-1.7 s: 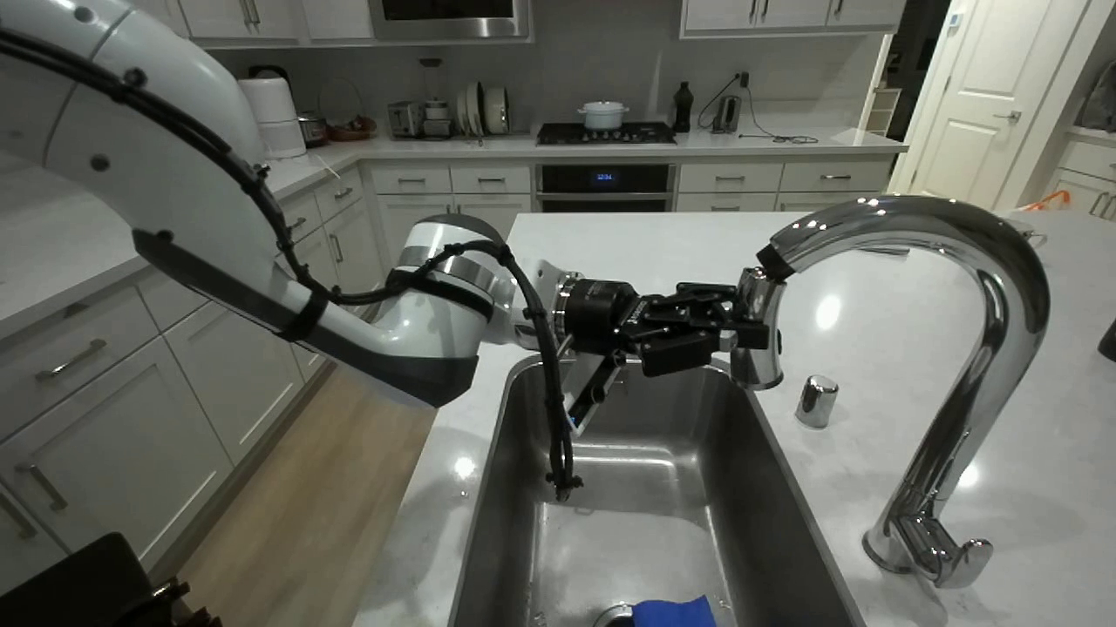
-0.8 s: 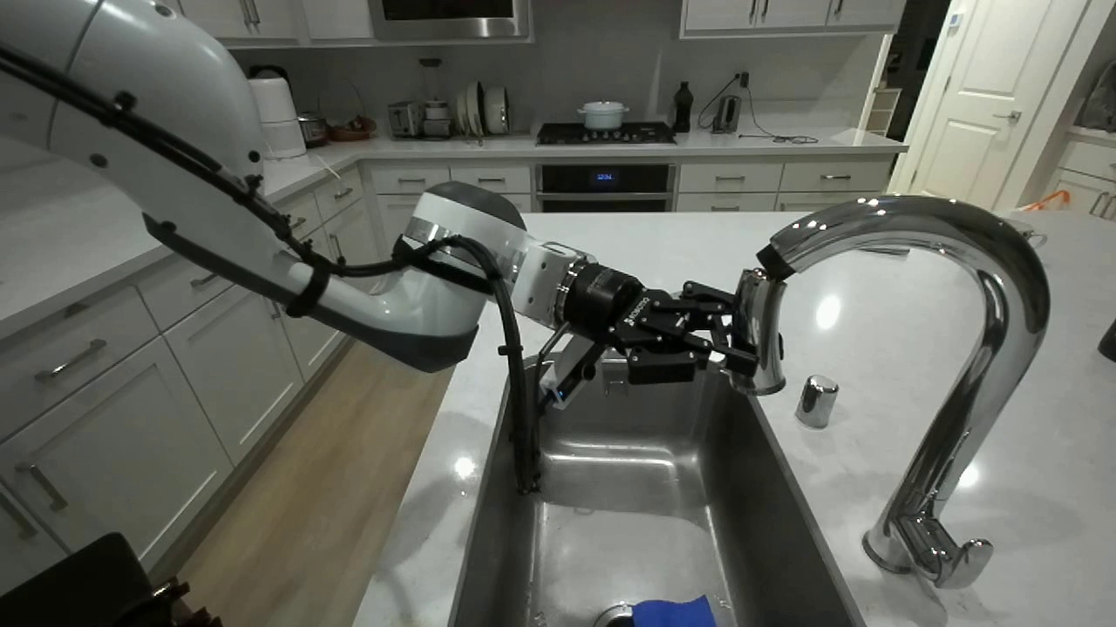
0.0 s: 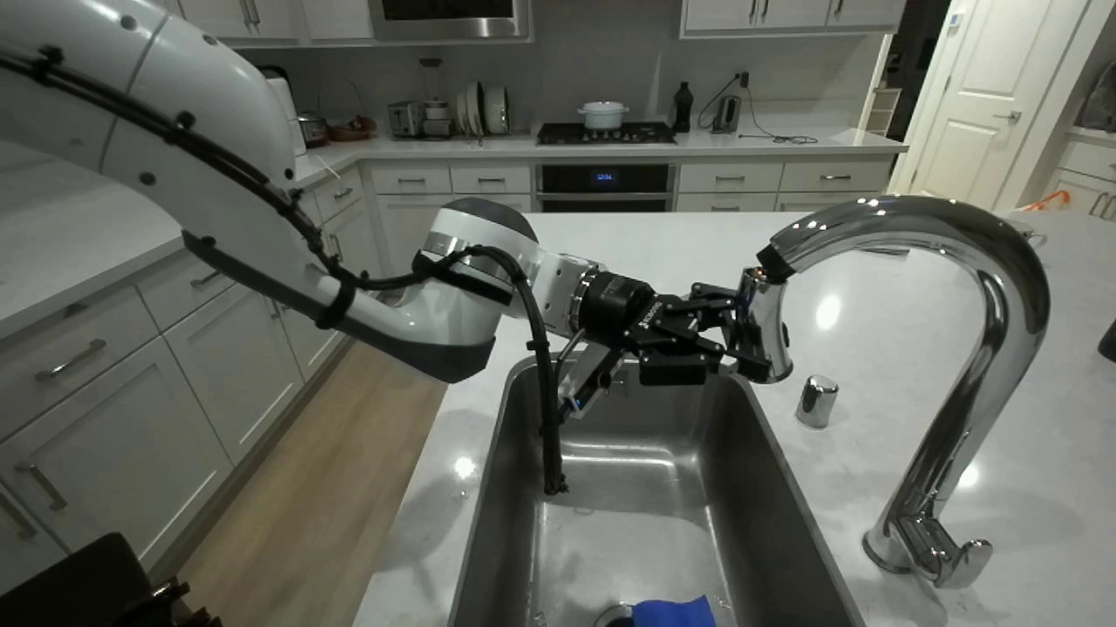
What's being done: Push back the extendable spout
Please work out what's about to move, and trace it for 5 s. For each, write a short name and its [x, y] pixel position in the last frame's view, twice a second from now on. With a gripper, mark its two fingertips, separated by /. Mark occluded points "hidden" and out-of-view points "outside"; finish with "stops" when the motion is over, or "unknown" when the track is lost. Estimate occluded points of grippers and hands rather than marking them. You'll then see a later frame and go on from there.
chrome faucet spray head: [762, 324] [764, 311] [764, 303] [763, 297] [755, 305] [754, 304] [752, 302] [749, 301] [748, 300] [747, 294] [746, 287]
gripper: [765, 371]/[772, 357] [751, 384]/[772, 339] [749, 372]/[770, 325] [754, 358]/[768, 316] [746, 361]/[748, 323] [756, 351]/[757, 314] [788, 344]/[787, 318] [795, 343]/[795, 336] [794, 345]/[795, 340] [789, 343]/[790, 338] [775, 336]/[776, 331]

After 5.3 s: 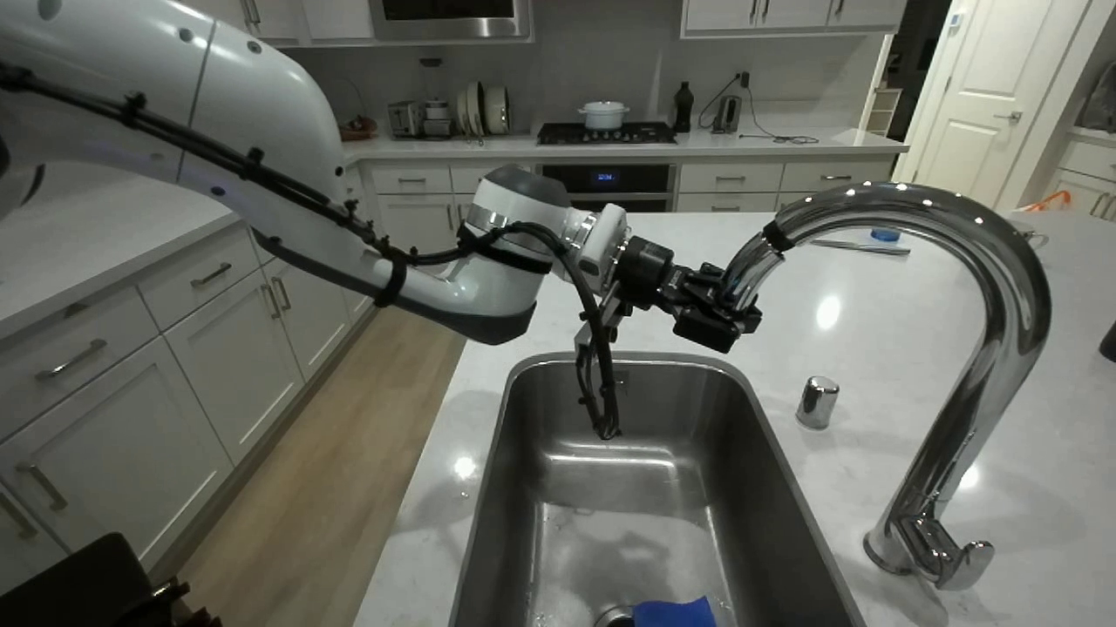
gripper: [769, 332]/[769, 328] [762, 329]/[762, 325] [766, 331]/[768, 326] [781, 334]/[785, 328] [799, 319]/[801, 312] [804, 313]/[804, 307] [798, 308]/[798, 302] [784, 316]/[785, 311] [777, 330]/[780, 325] [773, 335]/[776, 331] [782, 336]/[785, 332]

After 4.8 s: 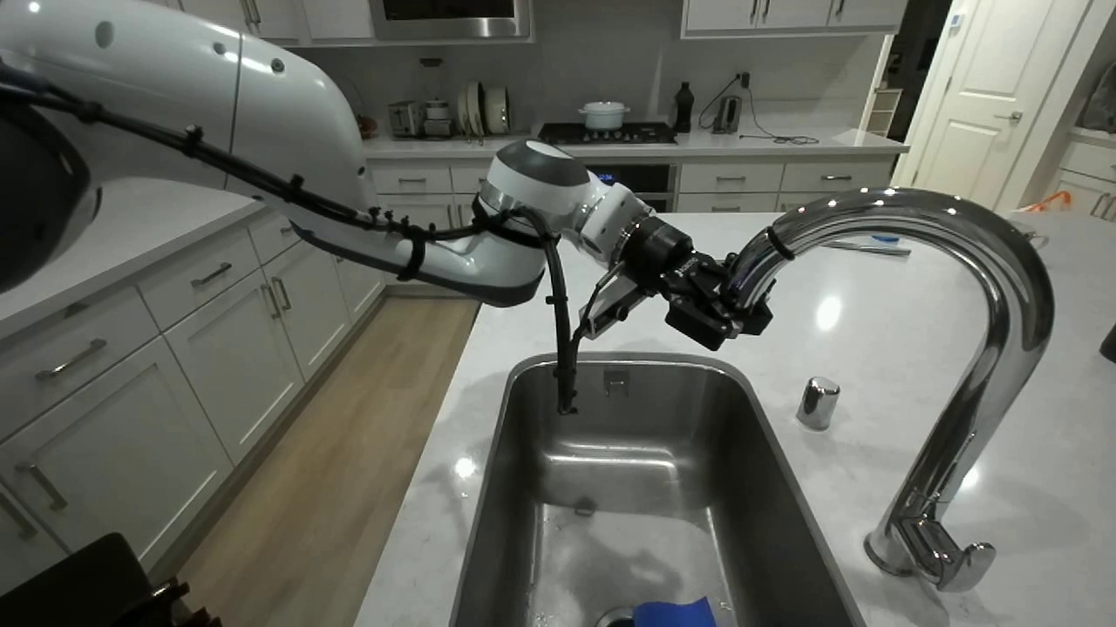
gripper: [777, 337]/[780, 332] [787, 339]/[793, 331] [782, 330]/[800, 306] [787, 312]/[790, 299] [793, 304]/[781, 293] [796, 295]/[777, 286] [766, 303]/[742, 291] [733, 293]/[711, 281] [709, 288]/[692, 273] [689, 251]/[676, 232] [677, 233]/[665, 209]

